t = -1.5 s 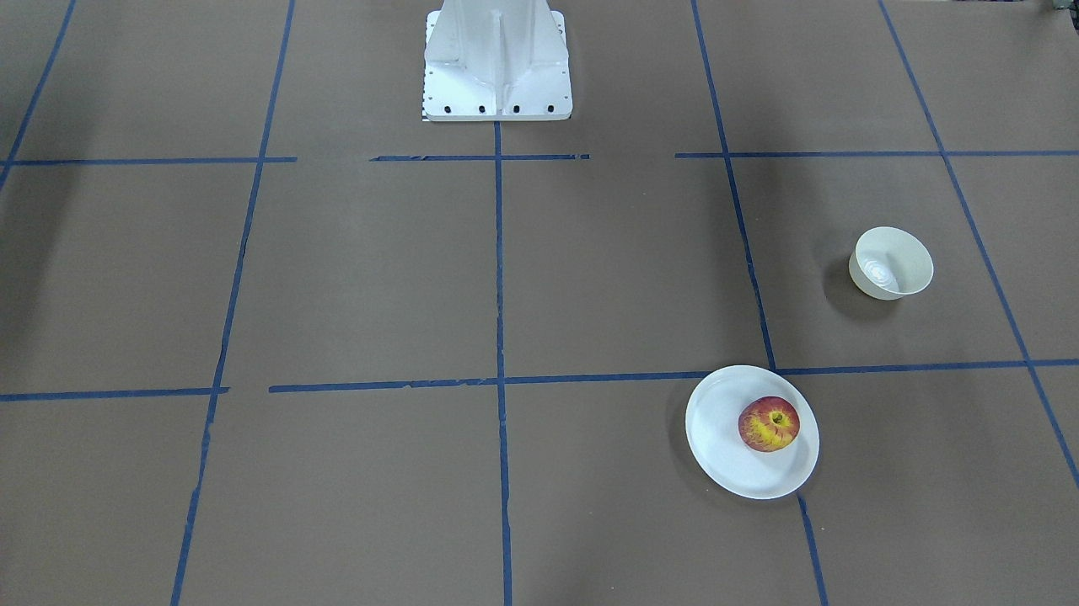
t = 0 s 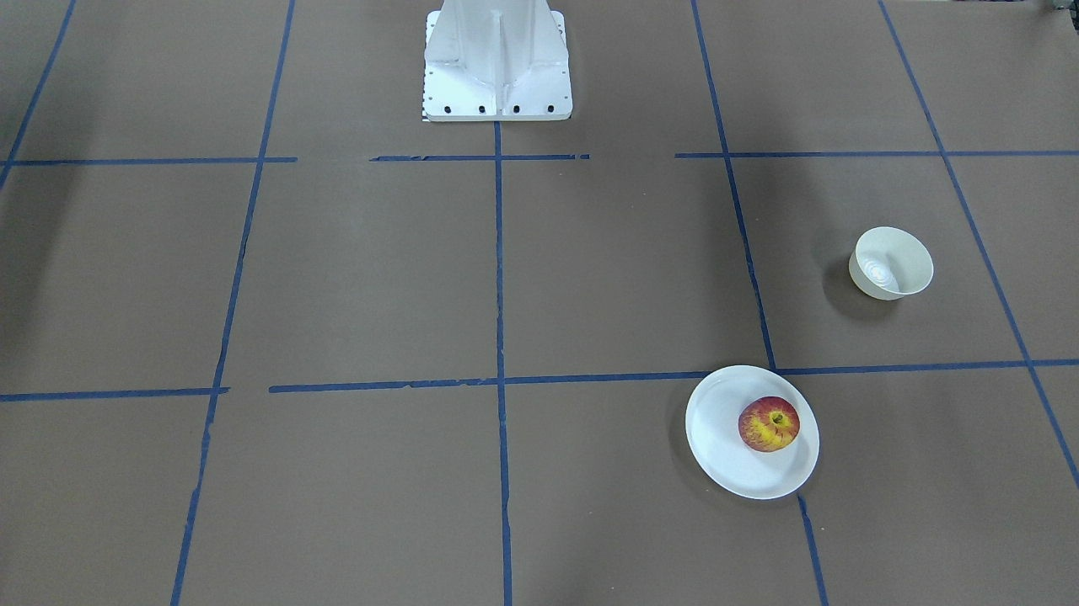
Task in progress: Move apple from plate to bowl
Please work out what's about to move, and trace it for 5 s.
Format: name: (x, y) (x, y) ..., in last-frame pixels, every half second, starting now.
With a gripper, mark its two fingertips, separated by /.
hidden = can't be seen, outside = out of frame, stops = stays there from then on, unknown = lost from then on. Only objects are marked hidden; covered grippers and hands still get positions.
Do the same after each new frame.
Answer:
red-yellow apple: (769, 424) (769, 424) (769, 424) (769, 424) (769, 424) (769, 424) (769, 424) (772, 426) (777, 429) (821, 374) (864, 333)
robot's left gripper: outside (1059, 286)/(989, 277) (848, 326)/(783, 321) (834, 387)/(770, 390) (820, 415)/(757, 421) (805, 414)/(743, 420) (802, 415)/(742, 420) (796, 417)/(739, 421) (791, 421)/(745, 424) (834, 376)/(786, 379) (909, 272)/(861, 269)

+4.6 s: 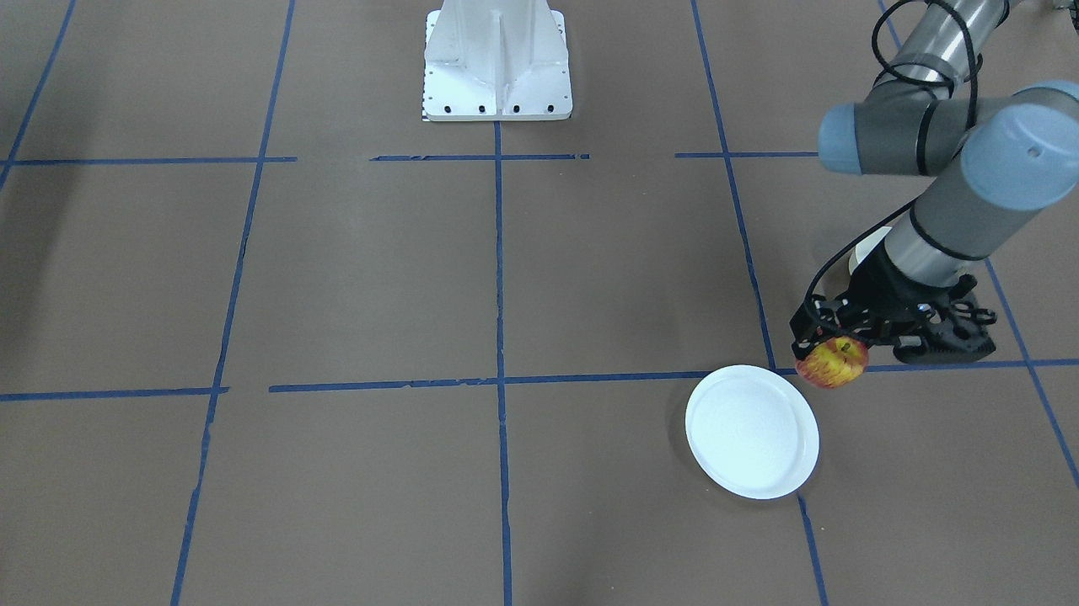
red-yellow apple: (833, 359) (874, 325) (915, 292) (939, 266) (923, 260) (911, 256) (902, 254) (893, 252) stops
robot's left gripper: (848, 353)/(800, 354) (932, 255)/(884, 253) (962, 249)/(916, 249) (951, 265)/(908, 266) (933, 259)/(891, 259) (922, 252)/(881, 251) (915, 250)/(874, 249) (923, 249)/(869, 247) (927, 246)/(872, 243) (1069, 232)/(1003, 224) outside

